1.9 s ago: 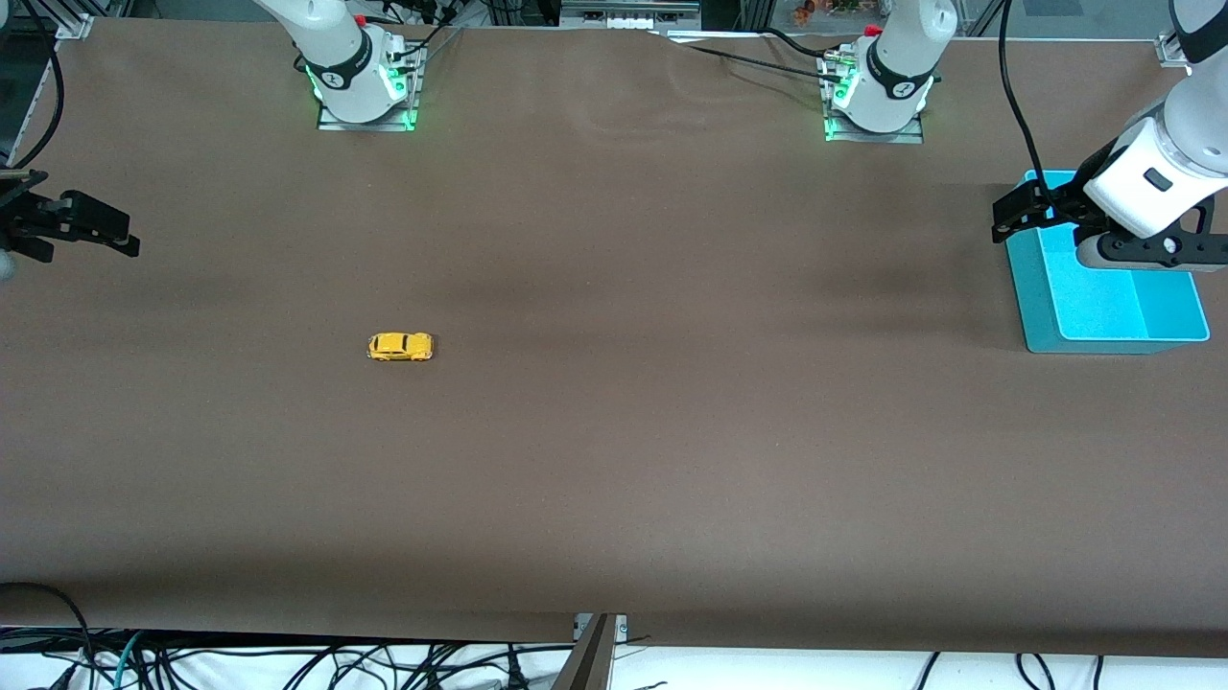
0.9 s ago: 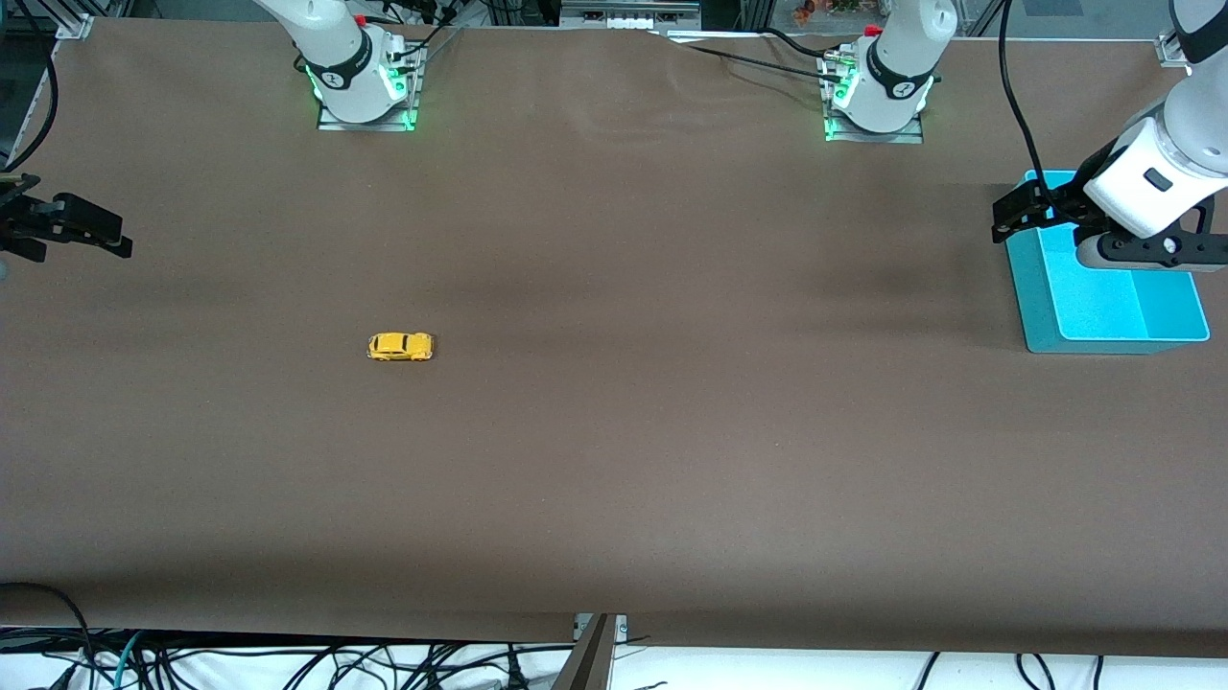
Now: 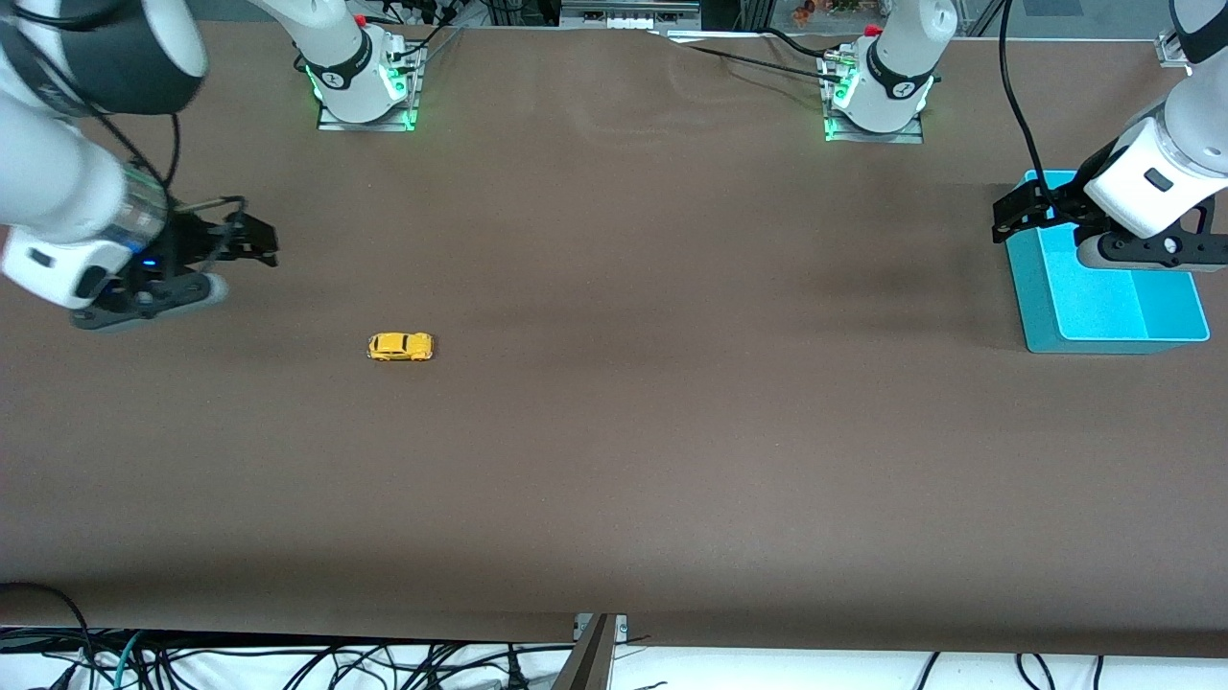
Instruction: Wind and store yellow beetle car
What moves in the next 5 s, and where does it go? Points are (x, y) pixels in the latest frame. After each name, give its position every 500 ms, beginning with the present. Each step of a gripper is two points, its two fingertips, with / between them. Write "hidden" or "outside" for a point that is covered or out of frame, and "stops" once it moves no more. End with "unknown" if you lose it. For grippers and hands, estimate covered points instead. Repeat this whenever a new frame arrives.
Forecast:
yellow beetle toy car: (401, 347) (401, 347) (401, 347) (401, 347) (401, 347) (401, 348) (402, 349) (403, 350) (370, 354) (327, 359) (309, 360)
robot's right gripper: (201, 279)/(273, 260) (291, 304)/(346, 268) (334, 352)/(363, 302) (363, 361)/(375, 312) (374, 368)/(381, 323) (388, 371)/(393, 328) (390, 367)/(393, 333) (392, 361)/(393, 342) (378, 363)/(380, 344) (313, 370)/(315, 351) (295, 370)/(297, 351)

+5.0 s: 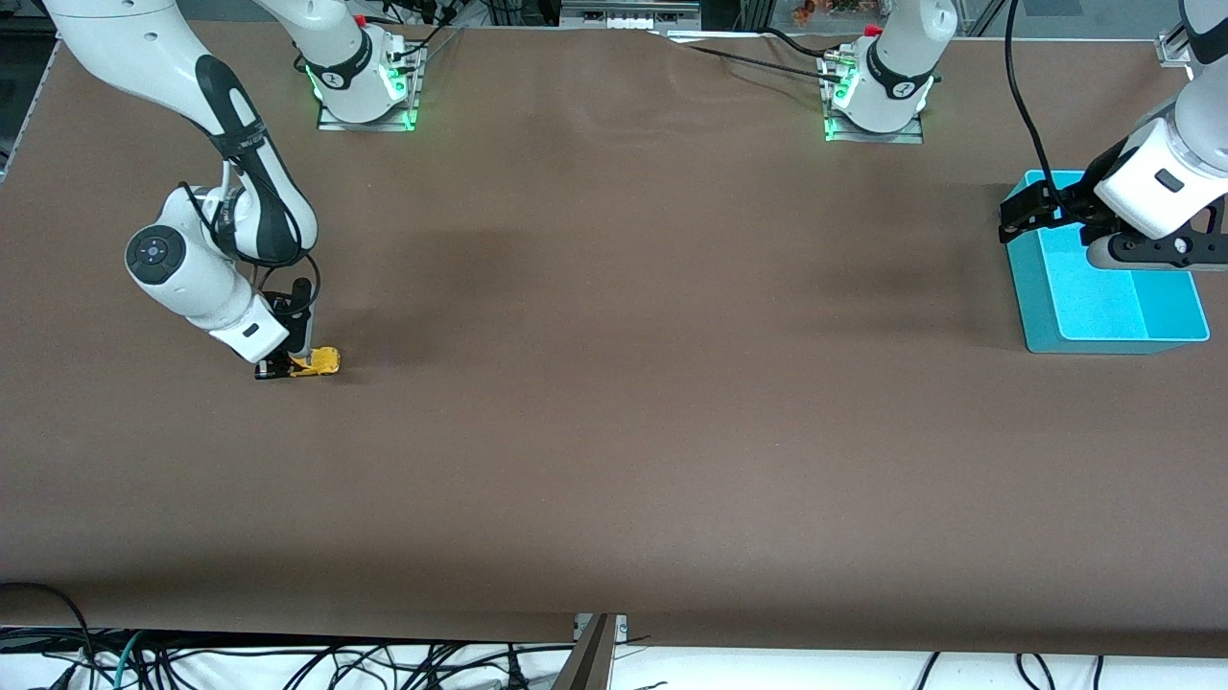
yellow beetle toy car: (309, 360) (381, 356) (482, 350) (597, 342) (678, 337) stops
robot's left gripper: (1005, 234)/(1080, 234) (1005, 234)/(1080, 234) (1005, 234)/(1080, 234) (1005, 234)/(1080, 234) (1005, 234)/(1080, 234) (987, 241)/(1060, 243) (858, 249)/(926, 267) (751, 294)/(805, 321) (714, 293)/(751, 331) (690, 303)/(713, 346) (684, 303)/(704, 347)
robot's right gripper: (295, 370)/(297, 351) (280, 386)/(286, 339) (269, 389)/(275, 339) (268, 389)/(274, 338) (252, 395)/(259, 340) (165, 383)/(191, 321) (121, 340)/(186, 302) (152, 294)/(221, 277) (103, 288)/(179, 277) (39, 259)/(123, 251) (47, 239)/(126, 233)

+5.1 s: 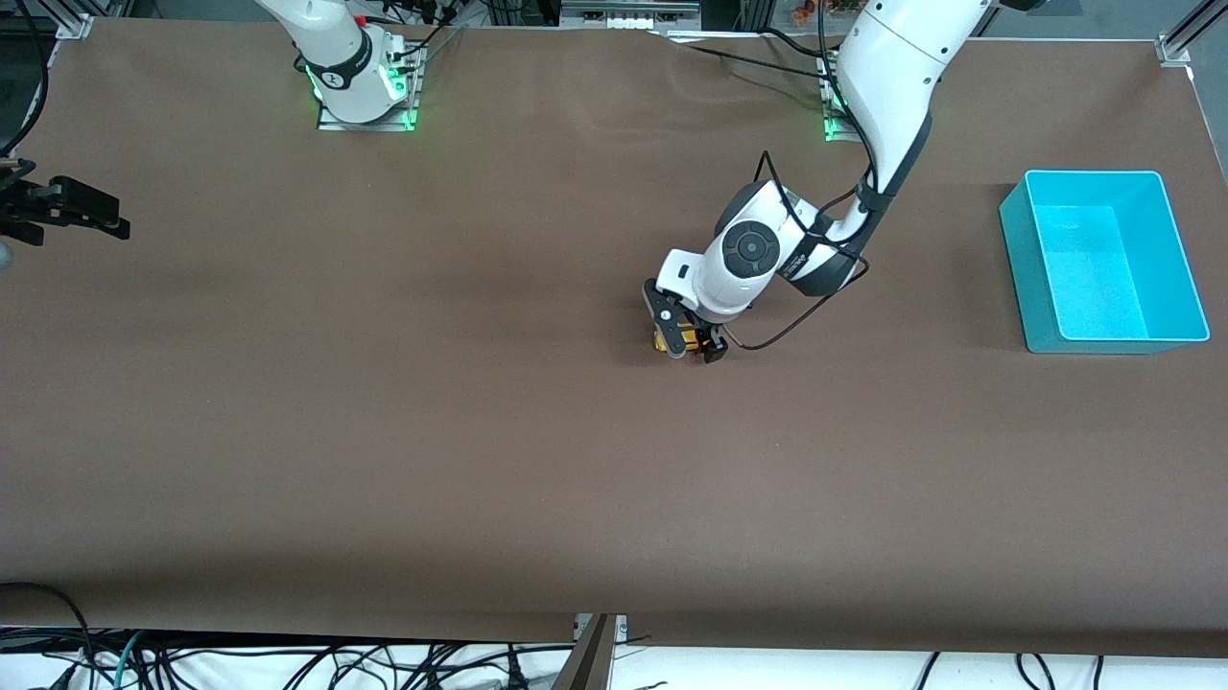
yellow beetle toy car: (687, 337) (728, 336) (770, 336) (882, 285) (994, 229) (1057, 199) (1072, 196) (1066, 203) (1060, 210) stops
robot's left gripper: (683, 302)/(702, 346) (687, 316)/(695, 336) (761, 321)/(770, 343) (897, 258)/(905, 282) (1016, 211)/(1018, 235) (1084, 177)/(1082, 200) (1095, 183)/(1093, 204) (1079, 196)/(1078, 217) (1074, 189)/(1074, 228) (1111, 212)/(1115, 262) (1171, 279)/(1183, 335)

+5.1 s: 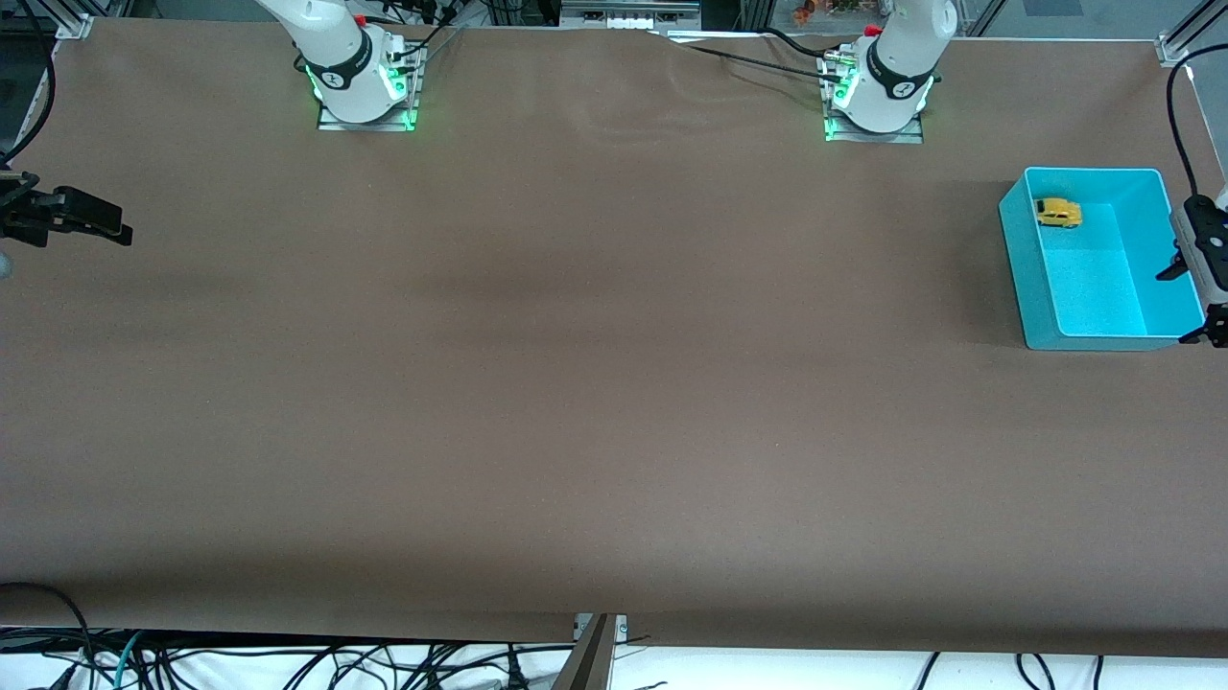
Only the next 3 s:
robot's left gripper: (1170, 279)/(1190, 336) (1103, 240)/(1161, 286) (1043, 212)/(1116, 227) (1018, 218)/(1094, 209) (1019, 217)/(1096, 209) (1014, 213)/(1092, 206) (1000, 212)/(1074, 206)

